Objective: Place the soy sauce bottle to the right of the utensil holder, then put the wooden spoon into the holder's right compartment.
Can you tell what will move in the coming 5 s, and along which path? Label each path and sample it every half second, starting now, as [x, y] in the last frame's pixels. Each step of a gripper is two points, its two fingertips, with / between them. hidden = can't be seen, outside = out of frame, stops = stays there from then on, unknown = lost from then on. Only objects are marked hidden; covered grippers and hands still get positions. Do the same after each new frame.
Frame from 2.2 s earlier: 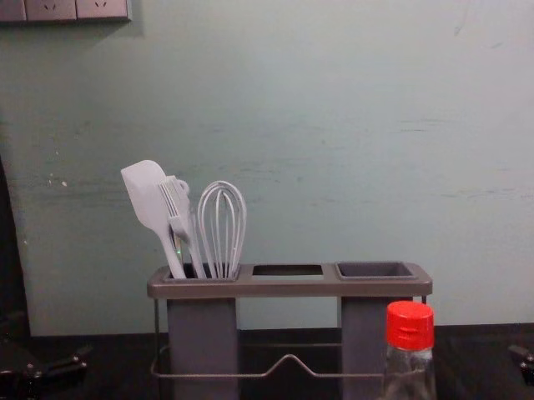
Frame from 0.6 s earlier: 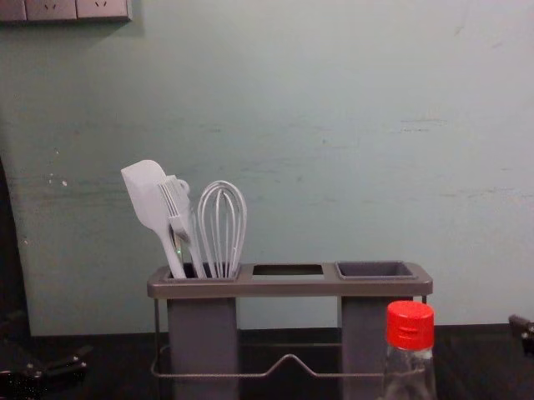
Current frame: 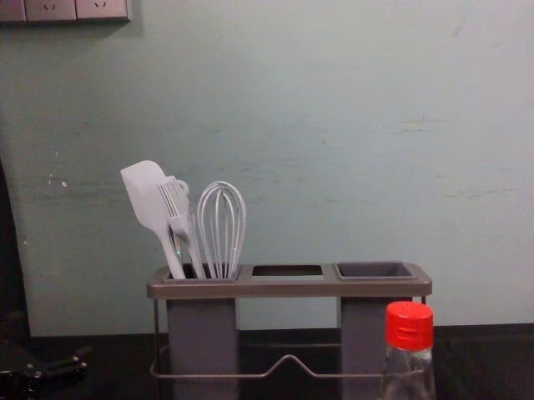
soy sauce bottle with red cap: [409, 367] [409, 367] [409, 367] [409, 367] [409, 367] [409, 367] [417, 366] [456, 360] [495, 354] [522, 349] [506, 341]
robot's right gripper: outside [522, 365]/outside [458, 380]/[478, 324] [415, 366]/[440, 314] [377, 358]/[406, 309] [375, 355]/[404, 309] [381, 342]/[397, 317] [385, 338]/[397, 319] [427, 303]/[440, 287] [532, 268]/outside [517, 258]/[532, 248]

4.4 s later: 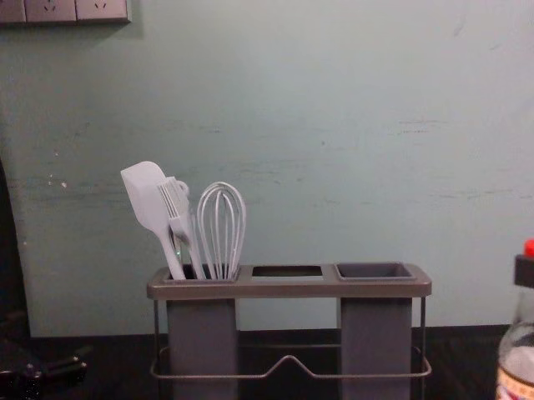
soy sauce bottle with red cap: [526, 350] [509, 343] [493, 335] [481, 332] [475, 335] [473, 338] stops
robot's right gripper: [520, 271]/outside [524, 259]/outside [477, 257]/[493, 248] [464, 258]/[481, 250] [458, 266]/[474, 258] [456, 275]/[472, 266] [453, 276]/[474, 265] [444, 281]/[484, 260] [448, 270]/[491, 248] [452, 198]/[496, 173] [367, 236]/[408, 205]

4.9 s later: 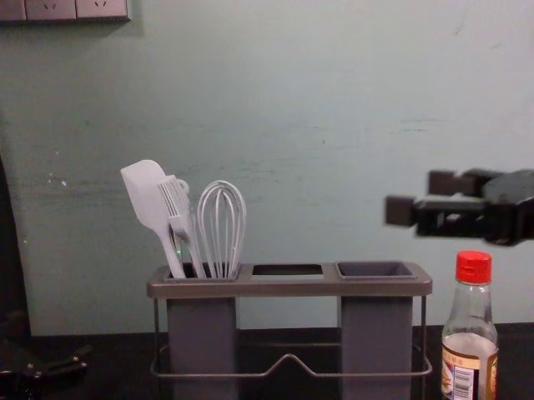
robot's right gripper: [391, 211]/[431, 183] [306, 366]/[356, 325] outside outside outside outside outside outside outside outside outside

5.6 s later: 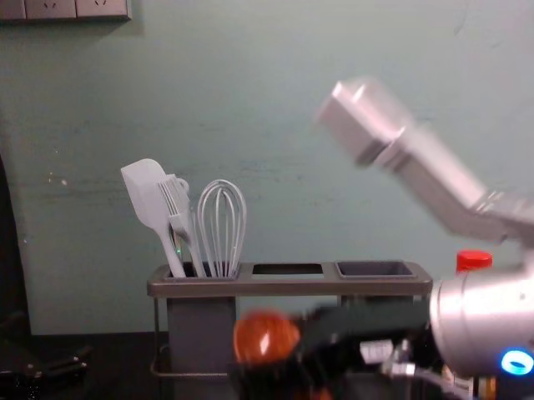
wooden spoon: [294, 383] [336, 223] [353, 129] [357, 112] [348, 132] [346, 150] [350, 166] [359, 172] [364, 187] [368, 203] [370, 222]
robot's right gripper: [237, 382]/[286, 335] [249, 147]/[307, 119] [281, 38]/[337, 16] [296, 50]/[349, 26] [286, 80]/[335, 55] [283, 100]/[330, 74] [288, 117]/[335, 92] [307, 118]/[354, 93] [319, 127]/[363, 102] [329, 147]/[372, 122] [338, 171]/[382, 146]

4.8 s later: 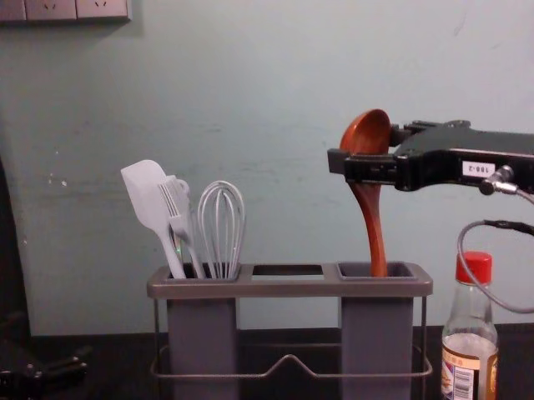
wooden spoon: [370, 213] [370, 236] [371, 252] [372, 258] [371, 267] [362, 277] [354, 282] stops
robot's right gripper: [334, 162]/[378, 136] [338, 187]/[382, 162] [335, 203]/[378, 178] [335, 208]/[379, 183] [337, 212]/[380, 187] [333, 214]/[384, 184] [331, 205]/[383, 174] [372, 158]/[438, 127] [468, 215]/outside [503, 322]/outside [494, 382]/outside

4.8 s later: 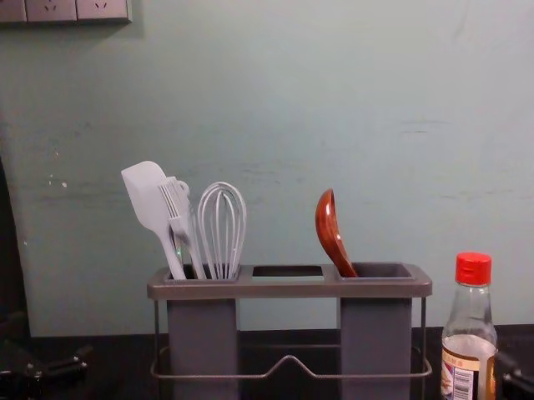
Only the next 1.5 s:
robot's right gripper: [500, 364]/outside [487, 387]/outside stops

